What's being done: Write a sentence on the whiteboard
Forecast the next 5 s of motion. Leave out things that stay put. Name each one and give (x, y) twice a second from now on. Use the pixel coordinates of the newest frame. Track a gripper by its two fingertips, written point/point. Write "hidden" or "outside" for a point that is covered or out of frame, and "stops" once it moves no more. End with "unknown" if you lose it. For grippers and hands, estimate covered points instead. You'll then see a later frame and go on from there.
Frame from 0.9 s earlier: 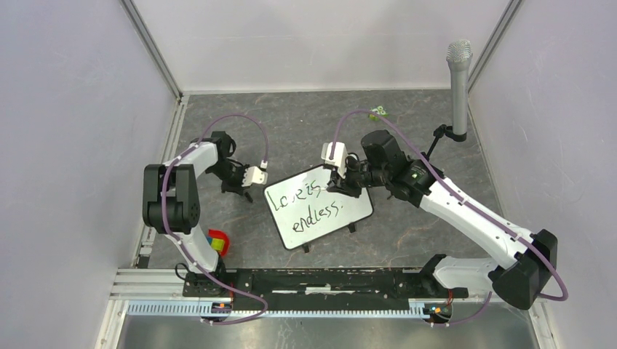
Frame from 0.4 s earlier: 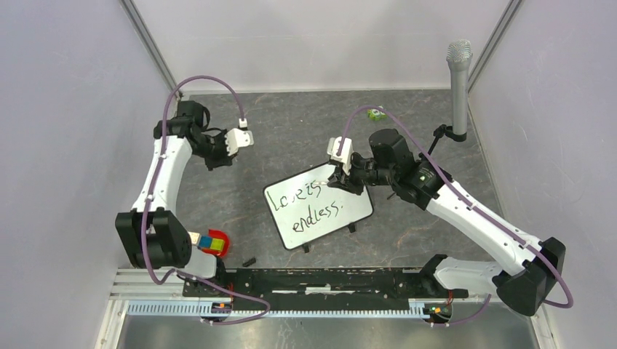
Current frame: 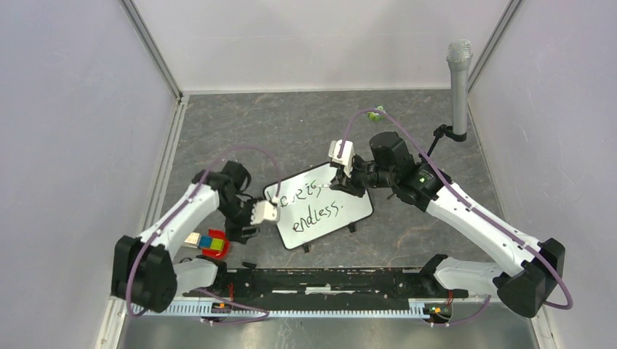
white marker pen: (337, 185) (337, 185) (338, 185) (339, 185) (337, 182) (331, 174) (323, 147) (305, 145) (298, 147) (294, 142) (295, 141)
black marker cap: (249, 264) hidden hidden hidden hidden hidden (267, 143) (267, 128) (274, 126) (279, 129) (283, 128)
robot's left gripper: (248, 224)/(245, 241) (253, 249)/(247, 266) (253, 254)/(251, 261) (255, 251)/(254, 254) (267, 250)/(267, 250) (276, 193)/(276, 193) (265, 132)/(265, 132) (264, 121)/(264, 121) (273, 123)/(273, 123) (279, 127)/(279, 127) (285, 128)/(285, 128)
robot's right gripper: (331, 185)/(331, 182) (332, 183)/(333, 181) (333, 183)/(333, 180) (333, 184)/(334, 182) (331, 182)/(332, 179) (330, 171)/(331, 169) (327, 137)/(328, 135) (306, 145)/(307, 143) (297, 149)/(298, 146) (296, 145)/(297, 143) (295, 141)/(296, 139)

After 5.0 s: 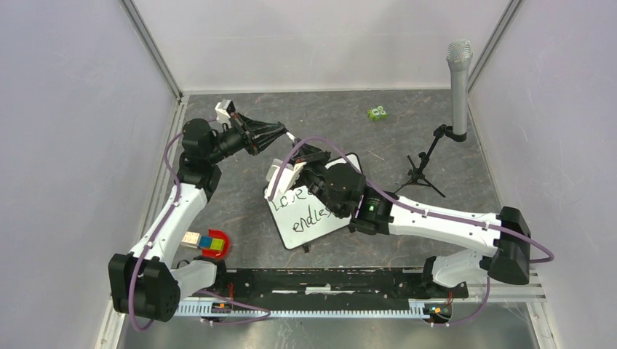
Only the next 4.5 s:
white marker pen: (295, 141) (298, 137) (300, 136) (295, 135) (277, 127) (256, 146) (239, 179) (241, 193) (242, 202) (242, 201)
black marker cap: (283, 128) (287, 124) (291, 122) (285, 121) (264, 113) (248, 129) (238, 163) (242, 177) (245, 186) (245, 185)
robot's left gripper: (285, 127)/(285, 127) (290, 123)/(290, 123) (295, 123)/(295, 123) (288, 118)/(288, 118) (265, 107)/(265, 107) (247, 124)/(247, 124) (238, 163)/(238, 163) (244, 185)/(244, 185) (240, 186)/(253, 186) (226, 154)/(250, 156)
robot's right gripper: (295, 140)/(296, 138) (295, 135)/(297, 133) (298, 135)/(299, 133) (294, 154)/(301, 136) (294, 170)/(300, 142) (302, 172)/(312, 139) (313, 179)/(323, 146) (330, 202)/(335, 172) (345, 211)/(351, 181) (368, 197)/(383, 169)

